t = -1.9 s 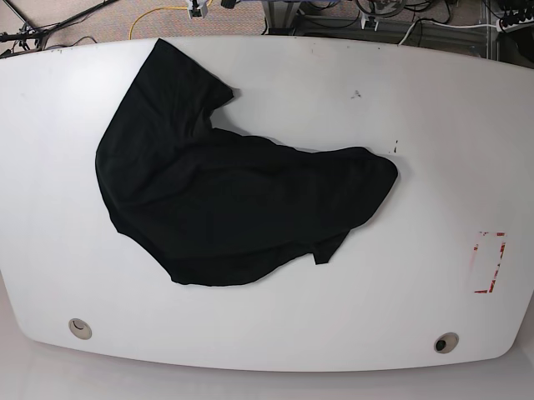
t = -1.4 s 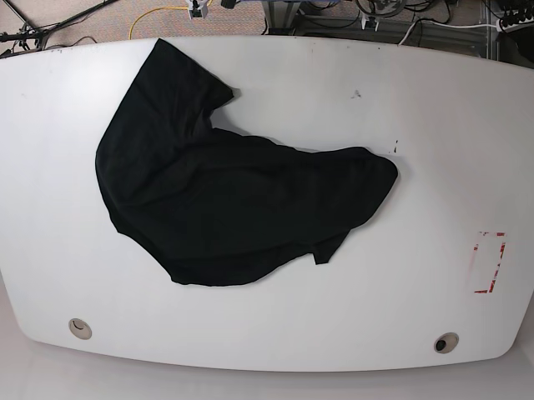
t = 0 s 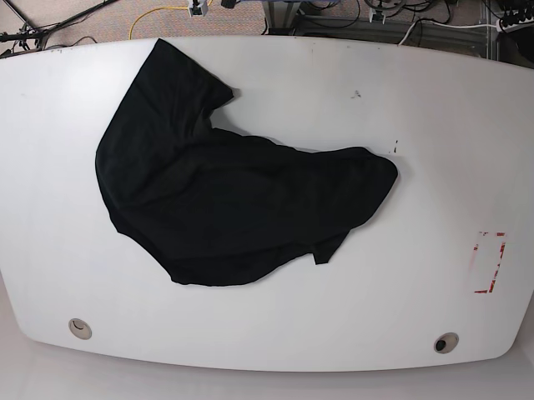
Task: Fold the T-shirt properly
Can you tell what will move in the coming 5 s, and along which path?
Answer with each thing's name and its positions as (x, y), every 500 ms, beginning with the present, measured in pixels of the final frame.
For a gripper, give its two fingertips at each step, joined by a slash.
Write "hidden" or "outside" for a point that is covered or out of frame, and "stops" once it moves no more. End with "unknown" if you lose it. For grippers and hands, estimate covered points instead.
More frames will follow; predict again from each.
robot's left gripper: outside (384, 1)/outside (383, 2)/outside (387, 4)/outside (387, 5)/(363, 1) (391, 6)/(367, 1) outside outside (406, 10)/(379, 4) (405, 12)/(379, 6) (408, 3)/outside

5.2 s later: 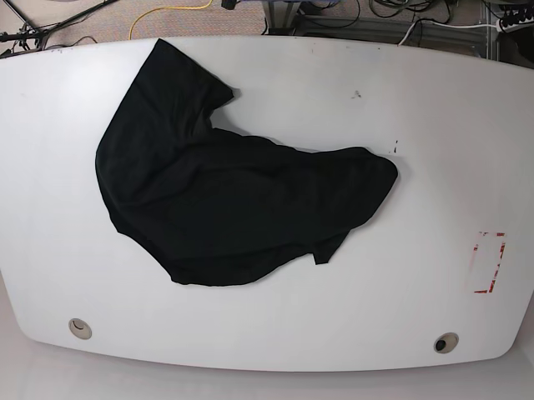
robot's left gripper: (411, 1)/outside outside (442, 12)/(410, 4) (453, 27)/(420, 19) (477, 58)/(443, 52) (475, 84)/(440, 80) (481, 99)/(444, 96) (488, 118)/(451, 114) (482, 151)/(444, 149) (466, 154)/(427, 150) (470, 157)/(431, 153)
robot's right gripper: outside outside outside/(143, 1) (158, 5)/(148, 7) (153, 27)/(142, 27) (148, 45)/(138, 45) (149, 59)/(138, 59) (139, 101)/(127, 102) (147, 131)/(117, 131) (159, 153)/(120, 155) (142, 175)/(102, 171)

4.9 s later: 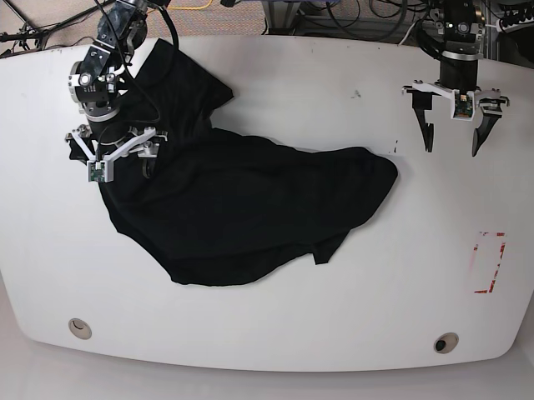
robot's left gripper: (473, 156)/(434, 153) (468, 157)/(429, 153) (469, 159)/(430, 155) (471, 162)/(432, 158) (471, 162)/(432, 158) (472, 160)/(433, 156) (472, 162)/(432, 158) (472, 164)/(432, 160) (473, 170)/(433, 166) (467, 178)/(427, 174) (469, 183)/(428, 179)
robot's right gripper: (146, 178)/(105, 175) (137, 171)/(101, 162) (131, 154)/(101, 142) (131, 155)/(105, 141) (132, 148)/(105, 135) (130, 149)/(110, 138) (126, 144)/(125, 144) (126, 135)/(122, 134) (127, 136)/(120, 134) (128, 124)/(112, 120) (131, 125)/(102, 119)

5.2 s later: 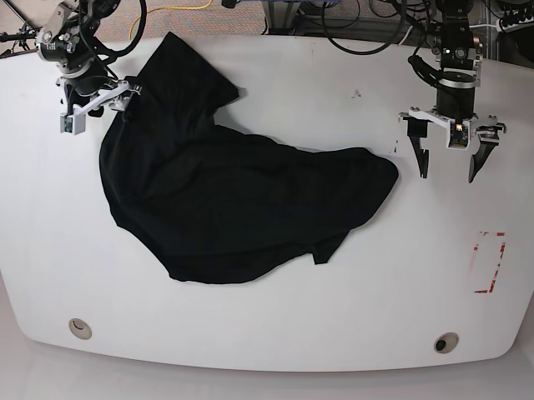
robot's left gripper: (469, 182)/(428, 178) (466, 185)/(426, 180) (467, 186)/(427, 182) (467, 186)/(427, 182) (469, 187)/(429, 183) (472, 186)/(431, 182) (471, 185)/(431, 181) (471, 183)/(431, 179) (471, 182)/(430, 179) (457, 181)/(418, 175) (438, 179)/(400, 170)
robot's right gripper: (132, 123)/(102, 117) (129, 113)/(101, 104) (123, 120)/(98, 111) (127, 118)/(104, 110) (139, 107)/(119, 99) (137, 107)/(121, 98) (143, 105)/(125, 97) (148, 102)/(130, 95) (153, 94)/(149, 92) (157, 93)/(156, 93) (156, 91)/(155, 91)

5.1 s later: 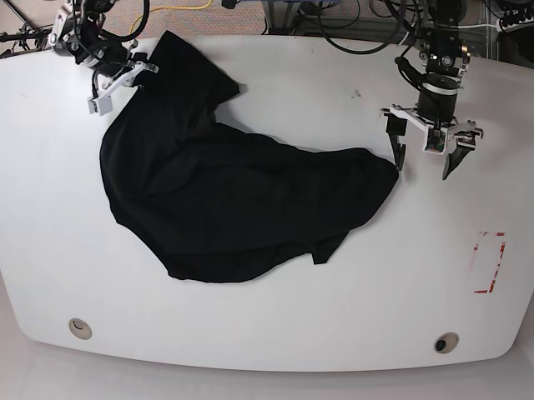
black T-shirt: (225, 182) (226, 182) (227, 182) (227, 181) (227, 181) (227, 181) (227, 181) (227, 181) (228, 181) (234, 181) (238, 184)
robot's left gripper: (441, 180)/(402, 172) (466, 177)/(432, 180) (453, 189)/(418, 186) (446, 181)/(413, 176) (430, 181)/(397, 168) (418, 176)/(387, 165) (407, 178)/(376, 167) (387, 172)/(373, 166) (384, 171)/(382, 170) (398, 174)/(396, 174) (406, 188)/(404, 188)
robot's right gripper: (155, 91)/(155, 91) (159, 91)/(159, 91) (160, 91)/(160, 91) (161, 91)/(160, 91) (161, 91)/(161, 91) (162, 89)/(161, 89) (160, 91)/(159, 91) (162, 91)/(161, 91) (162, 91)/(161, 91) (161, 95)/(161, 95) (157, 114)/(157, 114)

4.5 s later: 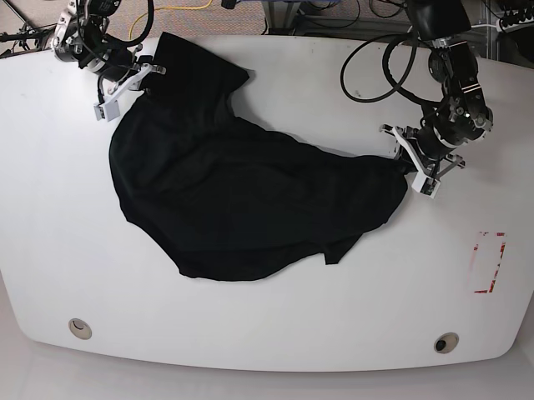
black T-shirt: (234, 181) (238, 184) (256, 197) (264, 203) (275, 228) (279, 276) (279, 322) (279, 353) (278, 357) (276, 322) (273, 288)
robot's left gripper: (398, 174)/(396, 174) (406, 188)/(404, 188) (425, 234)/(423, 234) (431, 258)/(429, 258) (416, 309)/(414, 308) (439, 358)/(437, 357) outside outside outside outside (473, 361)/(471, 361)
robot's right gripper: (161, 95)/(161, 95) (157, 114)/(157, 114) (113, 157)/(113, 157) (112, 167)/(112, 167) (87, 226)/(87, 226) (63, 283)/(63, 283) (58, 351)/(57, 351) (50, 390)/(50, 390) outside outside (76, 321)/(75, 321)

